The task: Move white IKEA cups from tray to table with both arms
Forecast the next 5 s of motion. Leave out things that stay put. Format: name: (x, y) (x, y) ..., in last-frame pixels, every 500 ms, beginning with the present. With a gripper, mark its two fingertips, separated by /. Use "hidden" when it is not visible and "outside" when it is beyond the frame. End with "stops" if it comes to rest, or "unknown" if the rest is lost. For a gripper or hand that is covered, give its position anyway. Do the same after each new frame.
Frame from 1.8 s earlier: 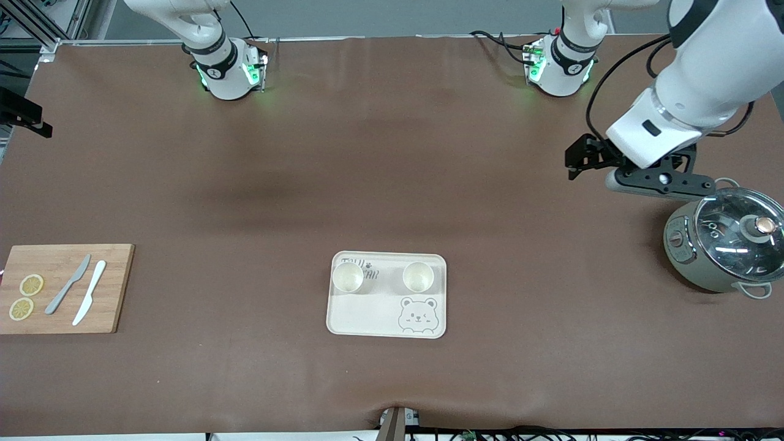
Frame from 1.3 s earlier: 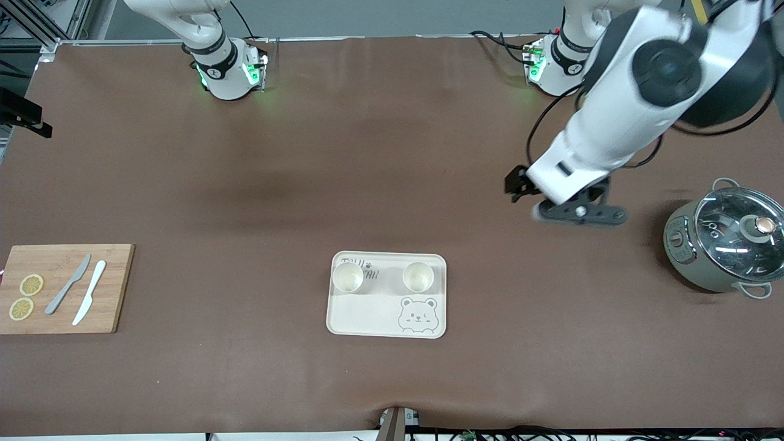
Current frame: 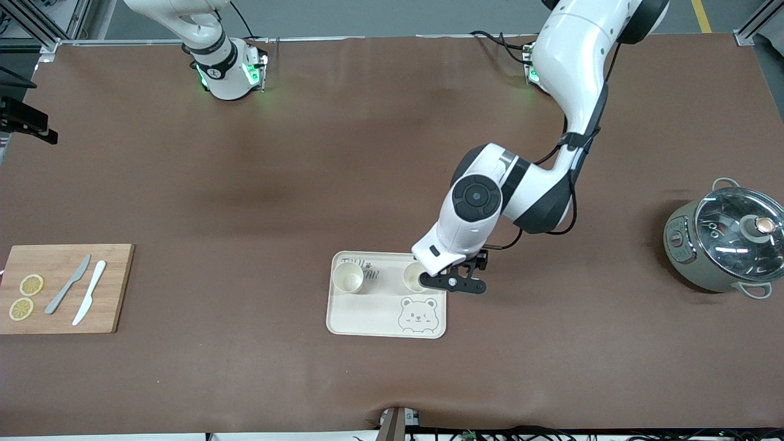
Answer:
white cup: (419, 277) (419, 277) (419, 277) hidden hidden hidden (424, 275) (455, 262) (485, 250) (510, 239) (521, 232)
robot's left gripper: (427, 262)/(464, 268) (421, 276)/(456, 282) (416, 280)/(451, 286) (411, 281)/(444, 288) (412, 283)/(441, 289) (423, 287)/(426, 288) (427, 292)/(428, 292) (452, 291)/(453, 291) (491, 268)/(493, 268) (521, 241)/(522, 242) (527, 232)/(528, 233)
robot's right gripper: outside/(52, 136) (9, 155)/(62, 150) (15, 170)/(68, 166) (42, 187)/(91, 184) (79, 190)/(123, 194) (111, 202)/(149, 211) (143, 214)/(178, 229) (177, 228)/(208, 248) (229, 243)/(254, 268) (274, 248)/(295, 276) (306, 247)/(324, 276)

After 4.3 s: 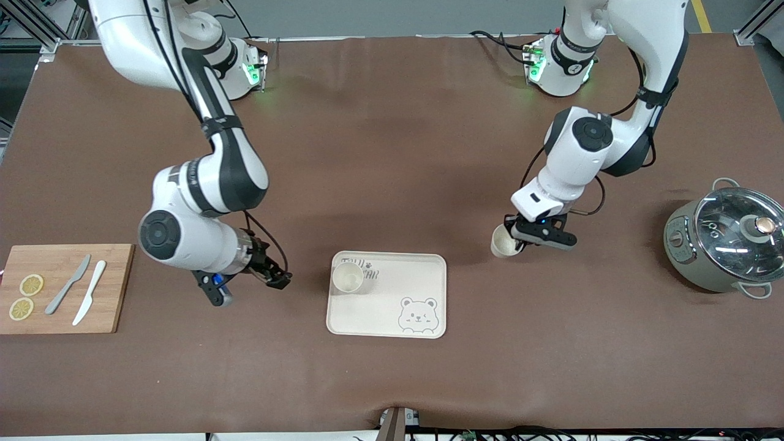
white cup: (348, 277) (348, 277) (348, 277) (348, 277) (348, 277) (345, 278) (319, 277) (273, 271) (223, 264) (187, 252) (173, 244)
white cup: (506, 241) (518, 234) (530, 227) (541, 229) stops
robot's left gripper: (516, 249)/(517, 249) (523, 233)/(524, 233) (539, 234)/(541, 234) (552, 236)/(553, 236) (551, 236)/(552, 237) (546, 237)/(548, 238) (534, 238)/(557, 246) (532, 236)/(563, 246) (541, 231)/(575, 242) (549, 222)/(585, 233) (554, 214)/(592, 225)
robot's right gripper: (264, 247)/(285, 275) (297, 248)/(315, 278) (323, 247)/(339, 276) (332, 251)/(345, 274) (340, 264)/(341, 266) (339, 270)/(340, 270) (311, 267)/(311, 268) (253, 265)/(253, 266) (207, 260)/(208, 260) (164, 248)/(165, 248) (155, 241)/(155, 241)

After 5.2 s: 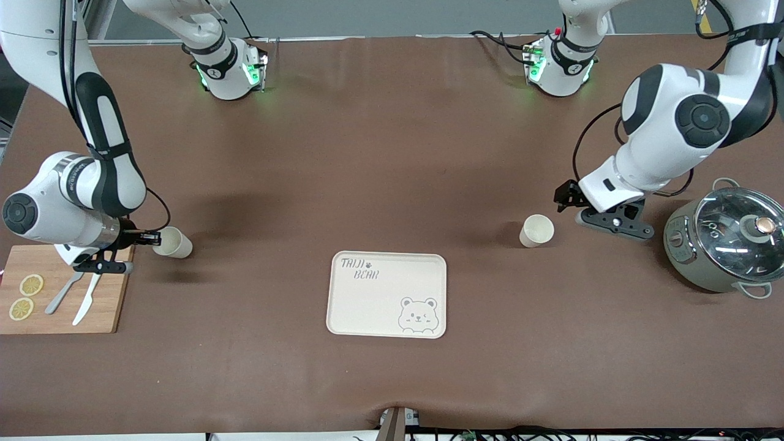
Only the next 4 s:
robot's left gripper: (560, 209)/(600, 220) (581, 195)/(625, 206) (592, 196)/(637, 206) (609, 194)/(656, 201) (608, 195)/(656, 201) (596, 193)/(644, 200) (598, 191)/(647, 198) (589, 182)/(638, 191) (587, 181)/(636, 190)
robot's right gripper: (154, 240)/(155, 240) (150, 239)/(155, 239) (131, 236)/(158, 237) (85, 246)/(121, 246) (29, 240)/(76, 239) outside/(42, 193) outside/(34, 151) outside/(32, 139) (5, 133)/(55, 137)

